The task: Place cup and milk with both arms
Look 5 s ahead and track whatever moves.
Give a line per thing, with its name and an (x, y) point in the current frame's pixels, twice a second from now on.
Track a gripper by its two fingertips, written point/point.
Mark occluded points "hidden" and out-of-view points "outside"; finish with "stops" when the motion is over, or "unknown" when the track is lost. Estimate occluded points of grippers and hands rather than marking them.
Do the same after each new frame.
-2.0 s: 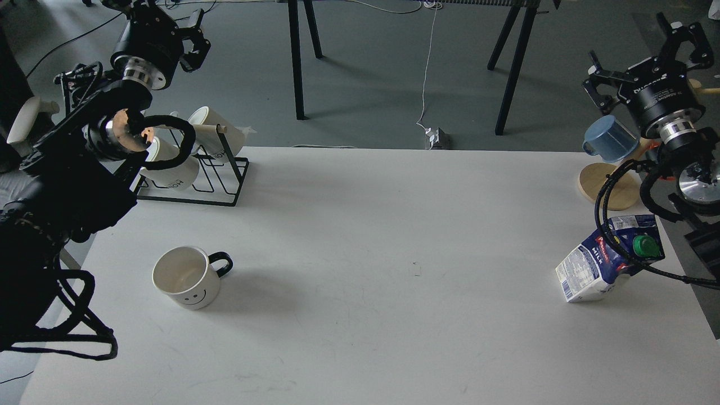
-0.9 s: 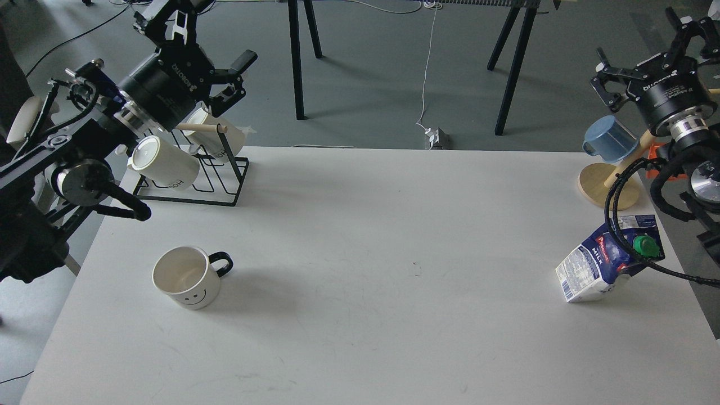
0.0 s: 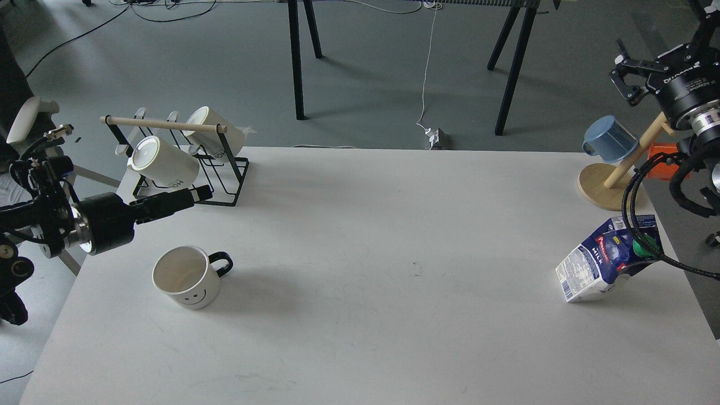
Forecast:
white smiley mug with black handle: (189, 278) (189, 278) (189, 278) (180, 283) (199, 277) (258, 247) (354, 250) (398, 288) (406, 294) stops
robot's left gripper: (205, 188)/(179, 197) (178, 241)/(146, 226) (162, 255)/(137, 244) (160, 255)/(149, 250) (171, 260)/(168, 258) (212, 227)/(210, 225) (340, 218)/(337, 215) (401, 264)/(398, 260) (398, 270)/(389, 258) (404, 240)/(383, 217) (366, 37)/(351, 69)
robot's right gripper: (688, 4)/(622, 41) (685, 8)/(620, 45) (681, 7)/(616, 44) (677, 7)/(613, 44) (678, 8)/(614, 45) (681, 7)/(616, 45) outside outside outside outside outside

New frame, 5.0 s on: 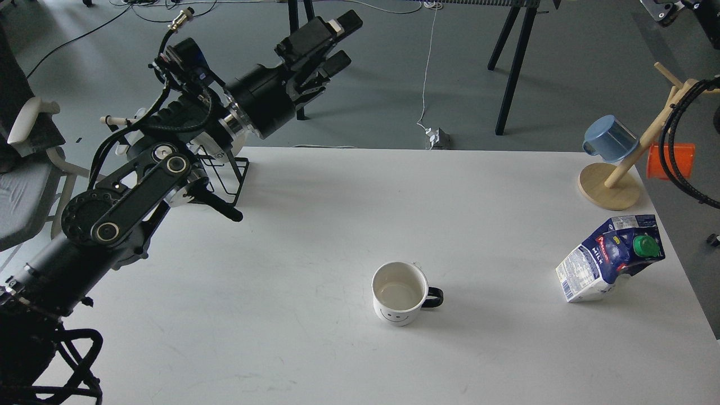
blue and white milk carton with green cap: (606, 260) (606, 260) (606, 260) (606, 260) (606, 260) (606, 260) (606, 260) (606, 260) (606, 259) (604, 258) (588, 251)
robot's left gripper: (371, 44)/(354, 73) outside/(202, 7) outside/(168, 4) outside/(155, 1) outside/(159, 5) outside/(156, 16) outside/(138, 11) outside/(137, 12) outside/(136, 9) outside/(127, 6) outside/(123, 8)
robot's right gripper: outside outside/(660, 41) outside/(682, 129) outside outside/(680, 328) (657, 306)/(606, 326) (649, 287)/(596, 304) (627, 290)/(574, 304) (647, 276)/(592, 289) (642, 264)/(588, 277) (606, 245)/(582, 251)

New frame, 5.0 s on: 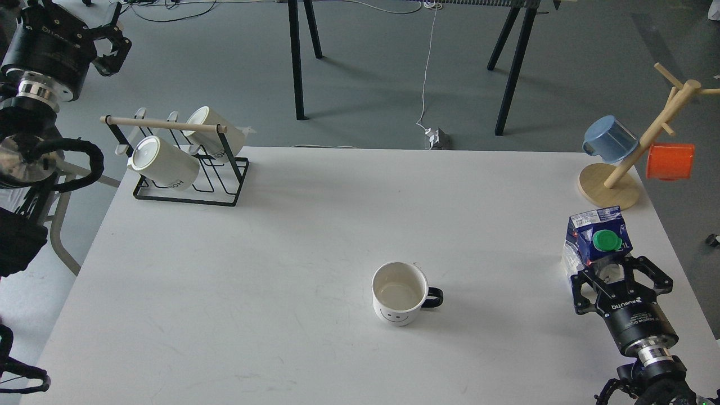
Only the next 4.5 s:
white smiley mug with black handle: (402, 294) (402, 294) (401, 294) (396, 296) (388, 305) (382, 309) (379, 309) stops
blue and white milk carton with green cap: (595, 250) (515, 262) (453, 253) (435, 252) stops
robot's left gripper: outside/(123, 8) outside/(113, 8) outside/(95, 7) outside/(98, 7) outside/(97, 4) outside/(94, 3) outside outside outside/(114, 5) outside/(169, 39)
robot's right gripper: (607, 245)/(582, 252) (554, 252)/(530, 260) (460, 236)/(436, 246) (440, 247)/(411, 260) (455, 257)/(411, 276) (453, 259)/(409, 278) (452, 269)/(406, 289) (560, 266)/(510, 287) outside/(649, 135) outside/(708, 5)

